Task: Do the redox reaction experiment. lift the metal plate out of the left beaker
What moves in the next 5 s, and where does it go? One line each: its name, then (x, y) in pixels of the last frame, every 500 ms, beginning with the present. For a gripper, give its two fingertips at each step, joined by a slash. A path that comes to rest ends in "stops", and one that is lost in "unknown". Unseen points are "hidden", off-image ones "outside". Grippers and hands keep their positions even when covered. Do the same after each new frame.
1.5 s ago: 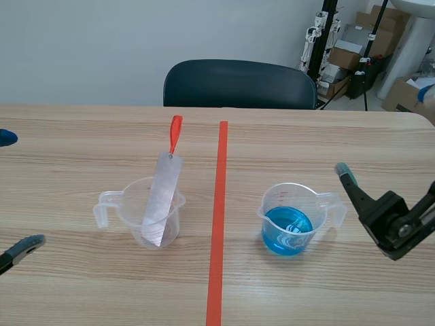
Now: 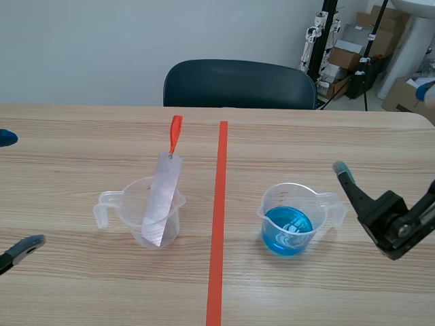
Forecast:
robot's left gripper: (8, 145)/(35, 233) (10, 165)/(42, 243) outside/(25, 293) outside outside outside (16, 282)/(72, 322) (16, 287)/(72, 325) (16, 269)/(73, 309) stops
robot's right gripper: (348, 163)/(430, 94) (348, 163)/(430, 95) (346, 159)/(430, 99) (343, 131)/(416, 95) (341, 132)/(392, 112) (285, 145)/(328, 122) (251, 147)/(291, 129) (222, 152)/(259, 139) (188, 159)/(225, 150) (163, 160)/(202, 153) (148, 166)/(188, 159)

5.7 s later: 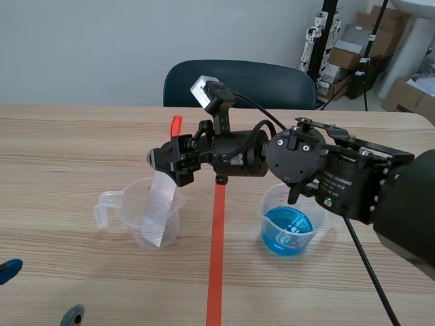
metal plate with red ribbon: (162, 195) (162, 195) (160, 194) (156, 195) (150, 191) (128, 171) (123, 147) (118, 127) (118, 124) stops
robot's right gripper: (155, 155)/(176, 152) (157, 161)/(178, 158) (168, 161)/(169, 160) (161, 163)/(161, 163) (147, 165)/(148, 164) (121, 142)/(122, 141) (115, 121)/(115, 120) (112, 86)/(113, 85) (109, 82)/(109, 82) (110, 87)/(111, 86) (110, 87)/(111, 86)

